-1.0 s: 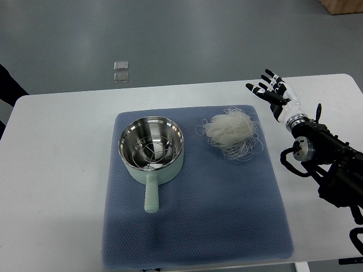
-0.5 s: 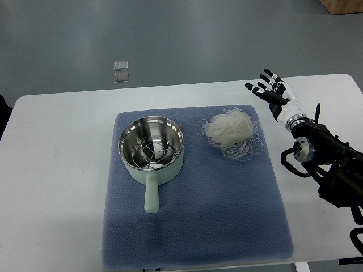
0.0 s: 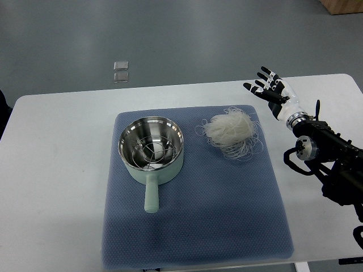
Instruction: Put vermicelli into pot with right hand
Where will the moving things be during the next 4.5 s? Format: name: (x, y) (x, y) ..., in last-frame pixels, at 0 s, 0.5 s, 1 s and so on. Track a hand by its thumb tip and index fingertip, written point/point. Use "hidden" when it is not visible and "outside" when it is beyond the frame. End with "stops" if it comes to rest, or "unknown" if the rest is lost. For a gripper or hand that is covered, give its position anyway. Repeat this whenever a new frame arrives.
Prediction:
white vermicelli bundle: (231, 131) (231, 131) (231, 131) (231, 133) (230, 130) (193, 86) (164, 78) (157, 111) (150, 143) (150, 143)
right robot hand: (244, 85)/(262, 68) (227, 101)/(220, 69) (232, 125)/(207, 94) (241, 140)/(213, 115) (237, 133)/(219, 111) (199, 85)/(186, 58) (178, 61)/(167, 28) (182, 69)/(174, 31) (187, 76)/(182, 35) (229, 76)/(244, 52)

